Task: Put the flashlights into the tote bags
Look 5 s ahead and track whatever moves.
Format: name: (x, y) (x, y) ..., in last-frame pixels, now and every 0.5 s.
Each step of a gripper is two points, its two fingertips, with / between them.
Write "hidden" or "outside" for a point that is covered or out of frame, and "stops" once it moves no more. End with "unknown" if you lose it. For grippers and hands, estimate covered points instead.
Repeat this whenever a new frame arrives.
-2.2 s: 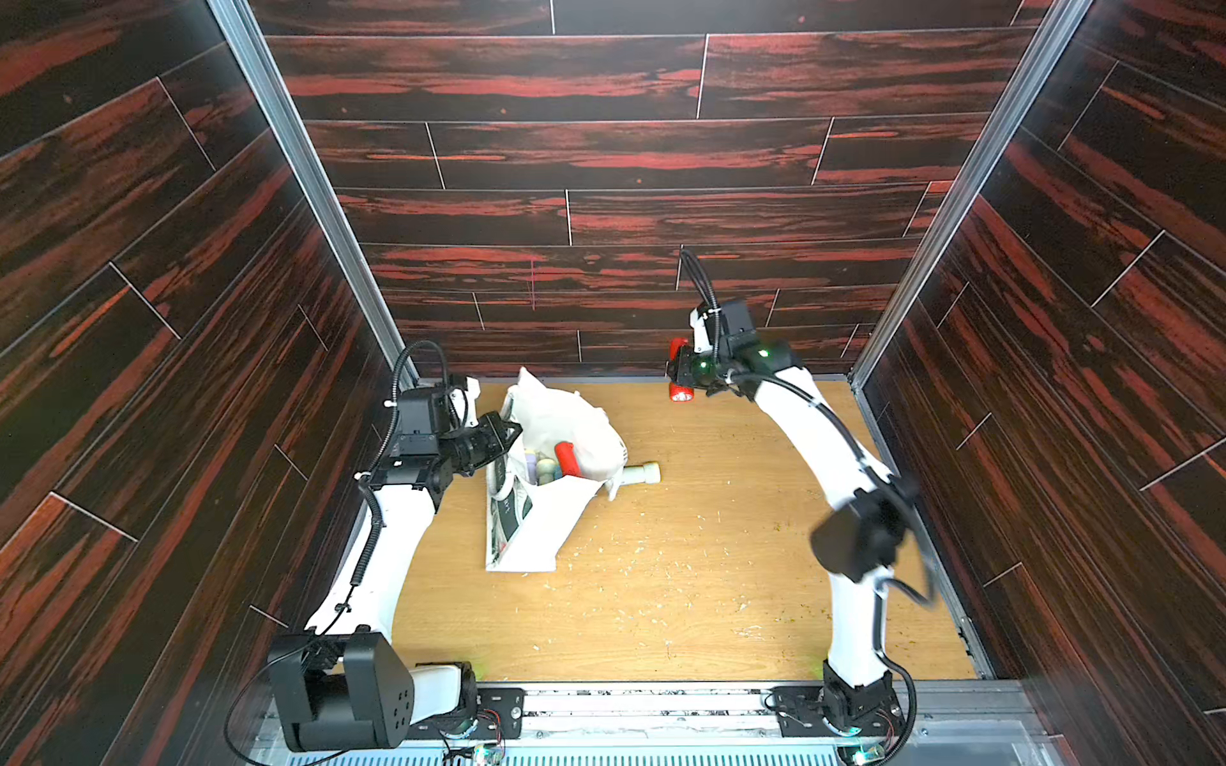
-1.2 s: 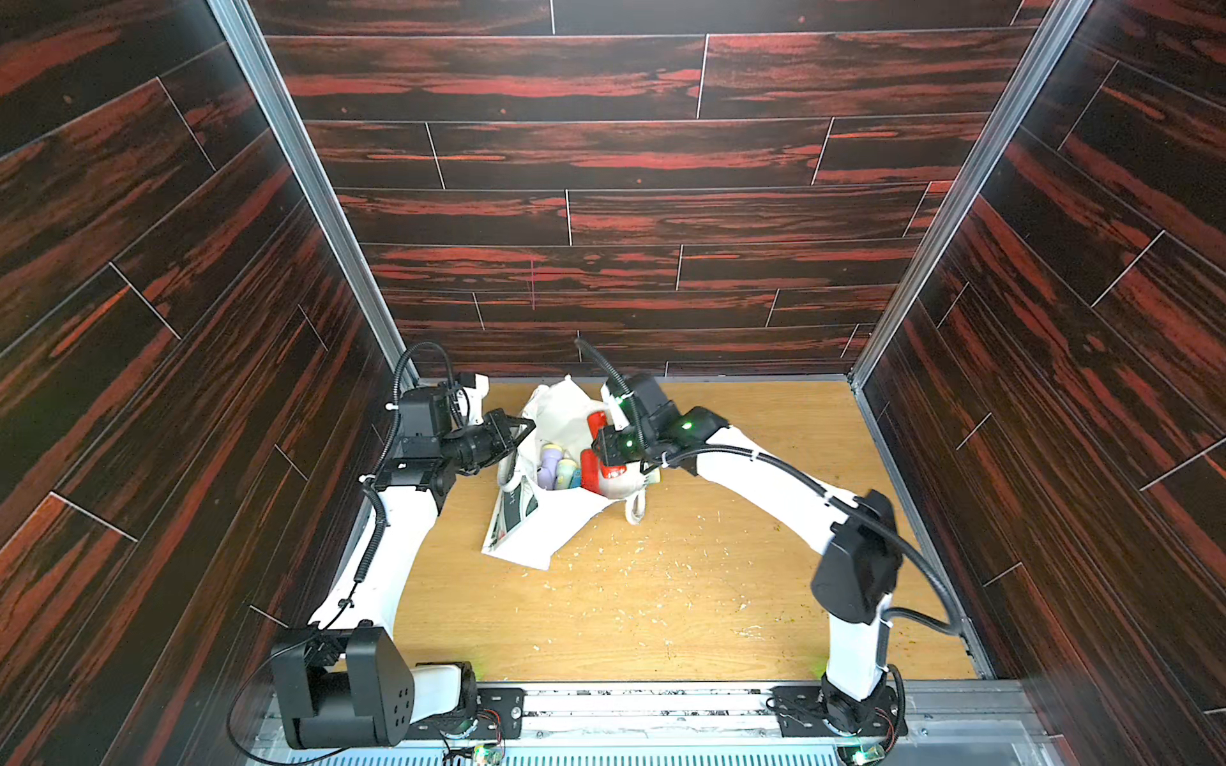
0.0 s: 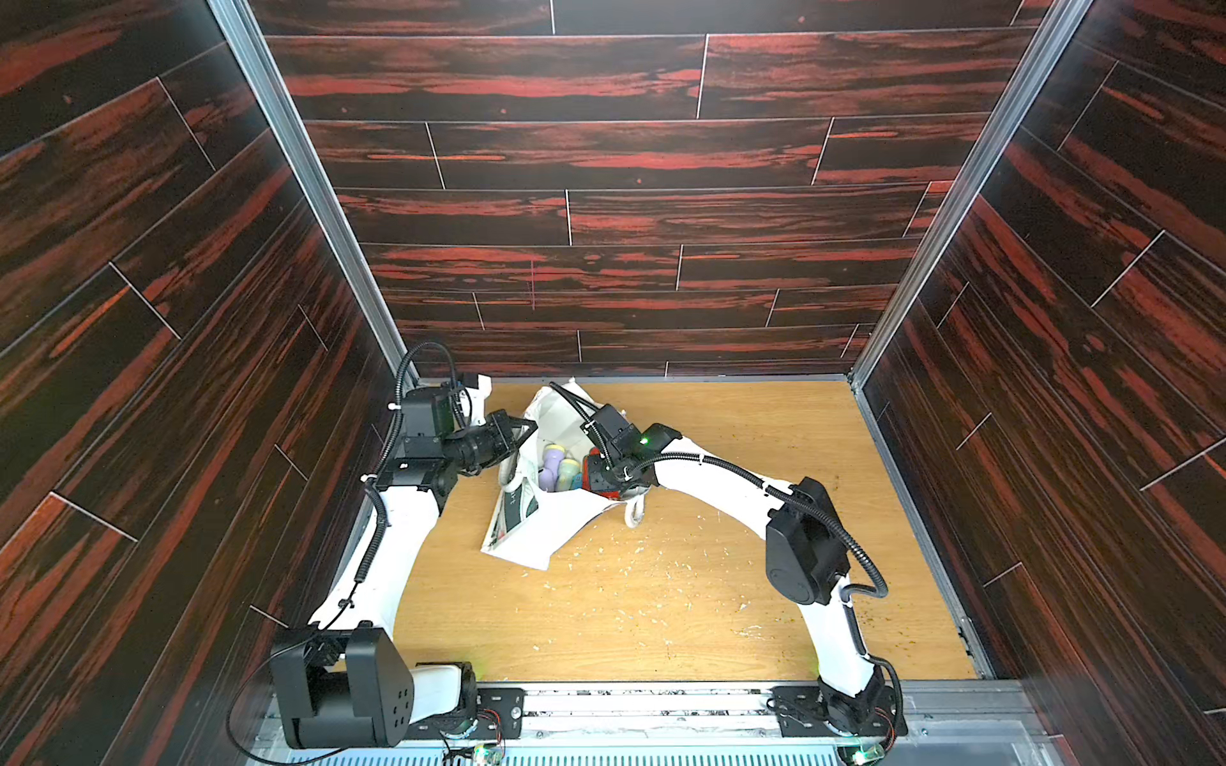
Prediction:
white tote bag: (556, 473) (556, 473) (544, 472) (533, 471) (525, 472) (519, 474) (513, 475) (513, 475) (513, 475) (520, 472) (530, 468)
red flashlight: (605, 475) (605, 475) (586, 466) (567, 458) (554, 453) (542, 450) stops
pale green flashlight: hidden hidden hidden (634, 475) (634, 475) (634, 475) (635, 475) (637, 475) (638, 478) (643, 445) (633, 398)
left gripper: (534, 421)/(536, 427) (534, 421)/(536, 427) (508, 435)/(511, 441) (482, 449)/(486, 455) (471, 454)/(475, 459) (464, 456)/(468, 462) (458, 458)/(462, 463) (458, 458)/(462, 463) (460, 454)/(464, 460) (474, 440)/(477, 446) (491, 427)/(493, 432)
right gripper: (592, 483)/(607, 473) (588, 481)/(607, 471) (612, 471)/(620, 457) (635, 462)/(633, 443) (634, 468)/(630, 449) (627, 478)/(623, 459) (621, 486)/(619, 467) (626, 483)/(632, 467) (625, 481)/(634, 467) (630, 449)/(639, 434) (621, 404)/(630, 389)

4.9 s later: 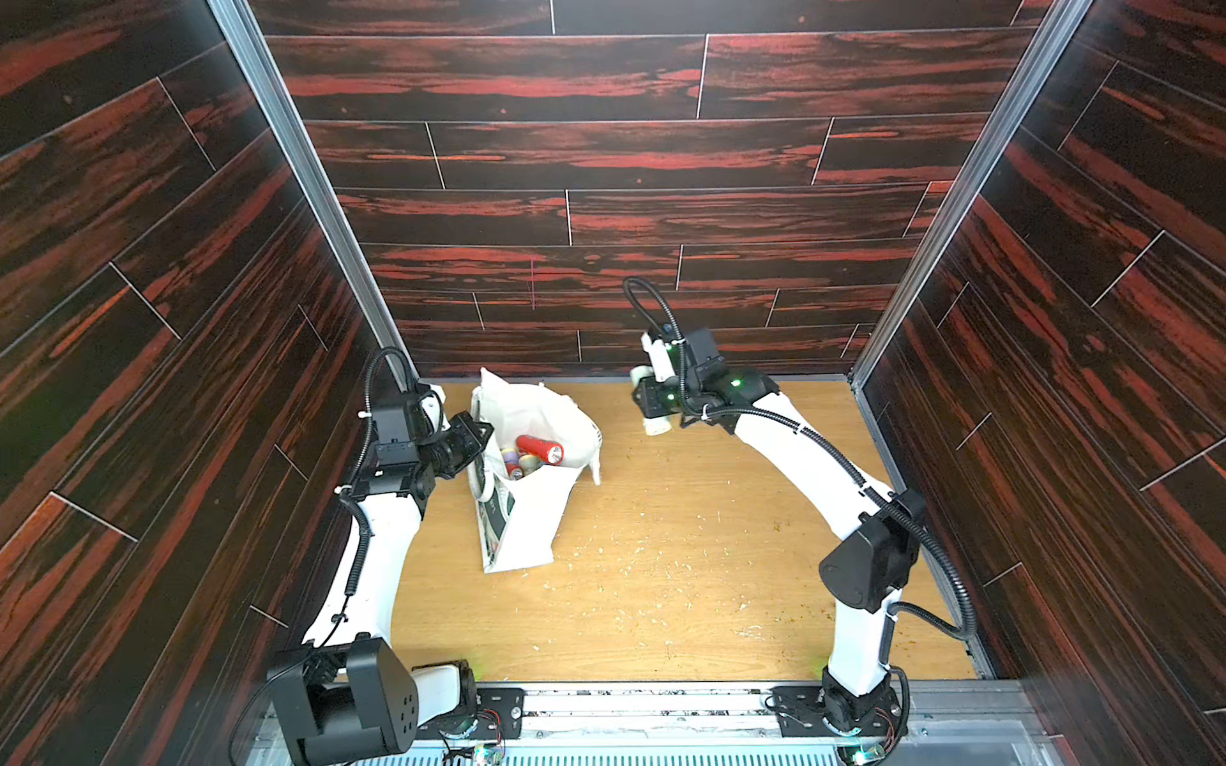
white tote bag: (529, 467) (533, 471) (534, 479) (533, 480) (532, 481) stops
pale green flashlight: (649, 400) (569, 389) (569, 433) hidden hidden hidden hidden (547, 463) stops
left gripper: (490, 425)/(492, 431) (494, 433)/(496, 439) (494, 440)/(496, 446) (493, 442)/(495, 447) (492, 443)/(494, 449) (490, 444)/(492, 450) (478, 457)/(480, 463) (466, 468)/(468, 474) (462, 473)/(464, 479) (463, 473)/(465, 479) (478, 466)/(480, 472)
right gripper: (638, 406)/(646, 391) (556, 396)/(565, 383) (546, 427)/(557, 416) (549, 442)/(560, 432) (551, 458)/(563, 449) (554, 473)/(565, 465) (559, 447)/(563, 433) (563, 430)/(562, 412) (565, 446)/(563, 431) (567, 453)/(567, 443) (574, 456)/(574, 448)

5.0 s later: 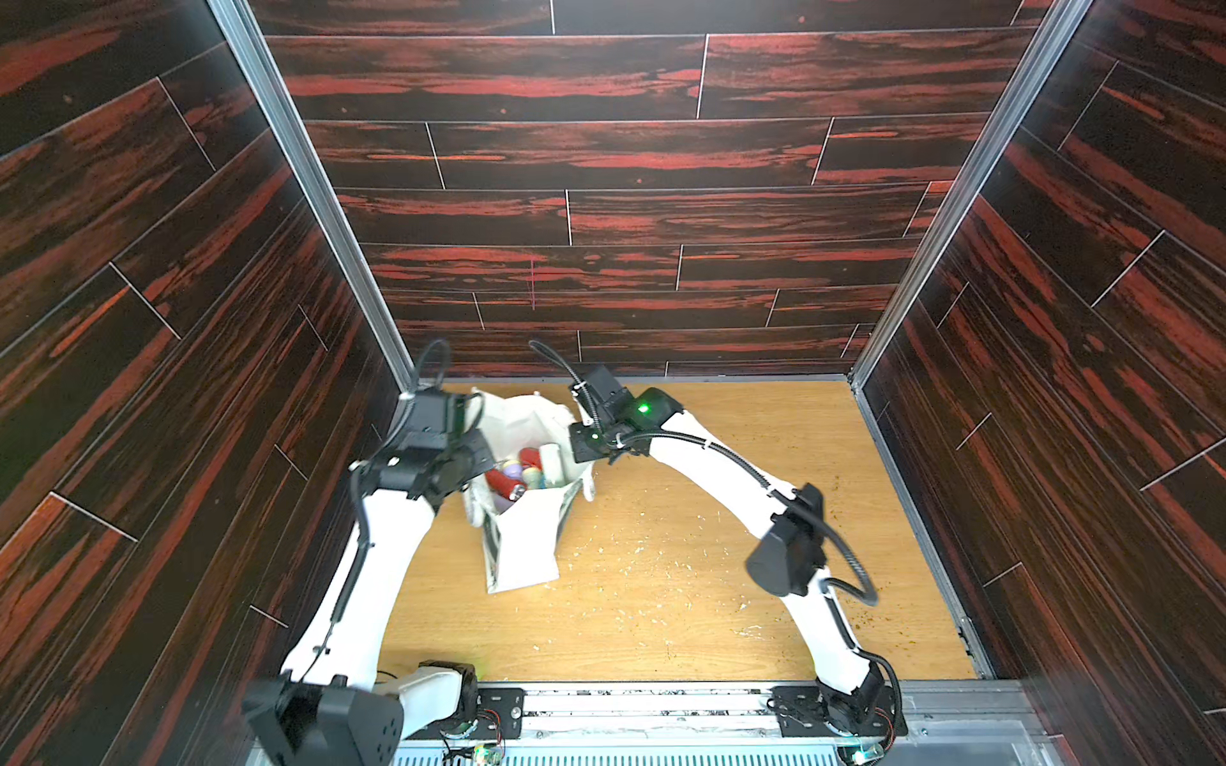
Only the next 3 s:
white tote bag: (525, 486) (621, 461) (658, 448) stops
red flashlight: (533, 462) (644, 442) (682, 433) stops
pale green flashlight: (552, 465) (656, 449) (692, 439) stops
left gripper: (479, 465)/(481, 471) (564, 433)/(568, 439) (598, 411)/(602, 417) (576, 399)/(577, 417) (475, 431)/(498, 467) (475, 483)/(496, 509) (481, 490)/(502, 515)
right gripper: (575, 456)/(575, 448) (679, 436)/(679, 429) (713, 429)/(712, 421) (717, 413)/(714, 387) (780, 454)/(797, 421) (801, 496)/(816, 465) (791, 509)/(801, 479)

